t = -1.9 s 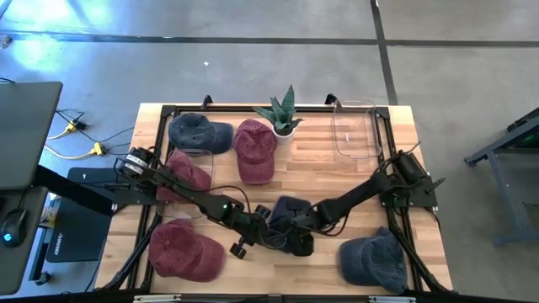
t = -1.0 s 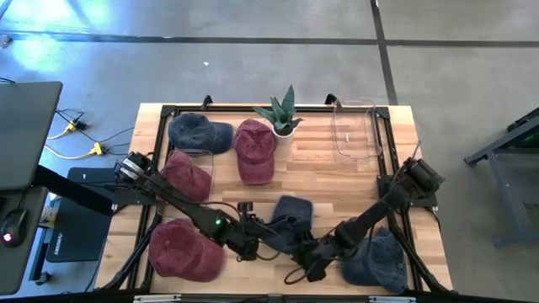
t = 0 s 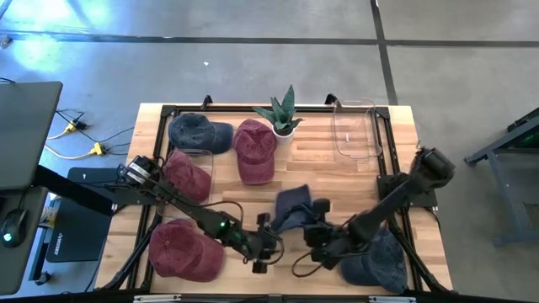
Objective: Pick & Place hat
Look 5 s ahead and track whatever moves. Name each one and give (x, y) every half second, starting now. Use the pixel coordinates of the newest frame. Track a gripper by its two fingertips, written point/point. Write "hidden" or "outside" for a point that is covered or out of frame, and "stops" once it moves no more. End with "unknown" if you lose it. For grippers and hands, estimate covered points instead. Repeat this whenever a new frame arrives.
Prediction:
blue baseball cap: (293, 209) (306, 173) (317, 140) (321, 120) (331, 120) (342, 120) (351, 120) stops
robot's left gripper: (283, 242)/(283, 252) (279, 250)/(277, 260) (273, 229)/(272, 238) (273, 230)/(272, 239) (272, 234)/(270, 243) (272, 234)/(270, 243) (272, 232)/(271, 241) (272, 232)/(271, 241) (266, 225)/(266, 234) (255, 208)/(257, 217) (247, 161)/(252, 167)
robot's right gripper: (302, 223)/(302, 222) (317, 201)/(317, 201) (324, 141)/(324, 141) (337, 98)/(337, 98) (357, 94)/(357, 94) (358, 110)/(358, 110) (360, 104)/(361, 101) (363, 97)/(371, 87) (316, 164)/(318, 156) (315, 221)/(315, 220) (308, 222)/(308, 221)

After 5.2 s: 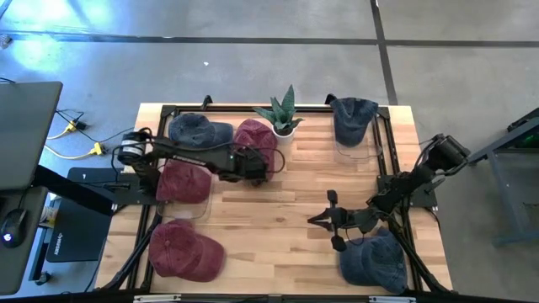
maroon baseball cap: (254, 151) (264, 184) (271, 207) (274, 215) (273, 202) (272, 175) (272, 169) (275, 195) (277, 211) stops
robot's left gripper: (247, 153)/(253, 159) (261, 175)/(265, 181) (271, 209)/(273, 218) (272, 187)/(276, 202) (270, 201)/(271, 206) (270, 164)/(270, 164) (279, 204)/(279, 205) (287, 234)/(285, 242) (288, 214)/(289, 226) (291, 214)/(293, 225) (284, 208)/(287, 220)
robot's right gripper: (308, 222)/(308, 221) (308, 222)/(308, 222) (308, 222)/(308, 222) (308, 222)/(308, 222) (308, 222)/(308, 222) (308, 221)/(308, 221) (308, 221)/(308, 221) (308, 225)/(307, 224) (307, 228)/(307, 216) (300, 219)/(302, 212) (305, 208)/(305, 207)

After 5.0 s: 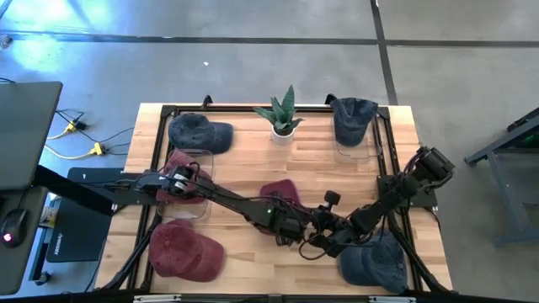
maroon baseball cap: (278, 208) (281, 206) (285, 204) (287, 208) (286, 203) (288, 206) (288, 209) (287, 211) (287, 214) (284, 217) (280, 221)
robot's left gripper: (284, 208)/(287, 220) (284, 214)/(286, 221) (283, 211)/(285, 217) (276, 211)/(277, 217) (266, 202)/(268, 208) (266, 204)/(267, 209) (287, 227)/(287, 234) (286, 229)/(286, 242) (290, 240)/(290, 241) (301, 251)/(301, 251) (311, 237)/(311, 237)
robot's right gripper: (305, 208)/(305, 207) (307, 210)/(307, 209) (308, 212)/(308, 211) (309, 215)/(309, 214) (309, 215)/(309, 214) (309, 215)/(309, 214) (308, 216)/(308, 216) (308, 217)/(308, 217) (308, 219)/(308, 218) (312, 229)/(313, 215) (329, 224)/(331, 210)

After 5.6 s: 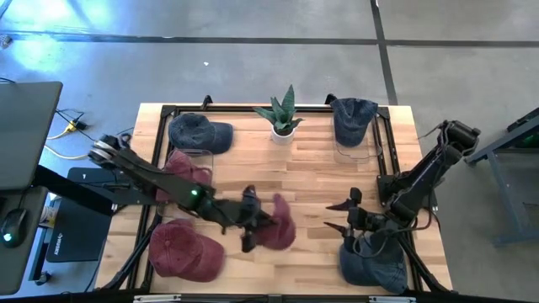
maroon baseball cap: (275, 225) (234, 181) (195, 156) (183, 162) (184, 168) (183, 168) (183, 170) stops
robot's left gripper: (277, 222)/(277, 222) (235, 172)/(235, 172) (191, 149)/(191, 149) (193, 160)/(193, 160) (191, 162)/(191, 162) (189, 167)/(190, 168) (183, 170)/(191, 175) (195, 180)/(201, 186) (192, 180)/(198, 187) (184, 164)/(193, 169) (227, 217)/(230, 227)
robot's right gripper: (325, 222)/(327, 209) (324, 222)/(326, 209) (323, 221)/(326, 208) (324, 222)/(325, 209) (324, 223)/(325, 210) (322, 225)/(324, 211) (322, 225)/(324, 212) (322, 225)/(324, 212) (320, 222)/(322, 209) (317, 220)/(319, 207) (310, 243)/(308, 229)

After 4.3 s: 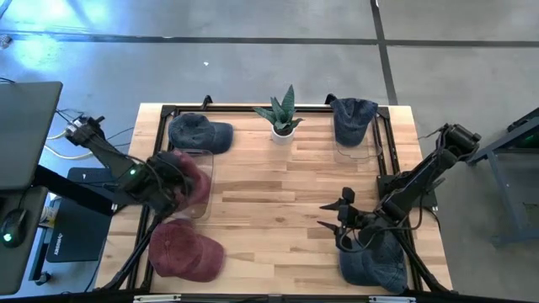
blue baseball cap: (374, 261) (374, 261) (374, 261) (374, 261) (374, 261) (374, 261) (330, 249) (315, 248) (314, 248) (311, 249) (305, 250)
robot's left gripper: (184, 167)/(193, 172) (210, 191)/(215, 200) (251, 223)/(254, 234) (274, 224)/(277, 234) (278, 226)/(279, 236) (279, 226)/(279, 237) (283, 228)/(283, 239) (282, 228)/(282, 239) (281, 228)/(281, 239) (288, 228)/(288, 239) (301, 218)/(302, 229)
robot's right gripper: (318, 221)/(320, 208) (314, 229)/(314, 216) (305, 243)/(303, 230) (311, 241)/(309, 228) (352, 242)/(356, 235) (382, 247)/(391, 239) (326, 234)/(328, 228) (308, 228)/(308, 228) (325, 236)/(325, 235) (334, 236)/(338, 227) (325, 234)/(326, 233)

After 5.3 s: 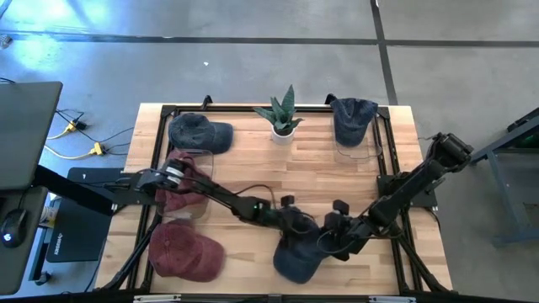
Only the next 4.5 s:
blue baseball cap: (302, 251) (303, 261) (302, 257) (300, 231) (297, 205) (288, 216) stops
robot's left gripper: (305, 219)/(305, 230) (300, 232)/(300, 233) (279, 268)/(279, 268) (275, 227)/(275, 227) (272, 196)/(272, 196) (265, 233)/(265, 233) (287, 234)/(287, 234) (286, 233)/(286, 233) (276, 241)/(276, 241) (292, 226)/(292, 226)
robot's right gripper: (320, 232)/(320, 231) (320, 242)/(320, 241) (326, 273)/(326, 273) (313, 237)/(313, 236) (303, 209)/(302, 209) (297, 245)/(295, 239) (308, 239)/(308, 228) (314, 240)/(317, 230) (312, 215)/(312, 214) (311, 217)/(311, 216)

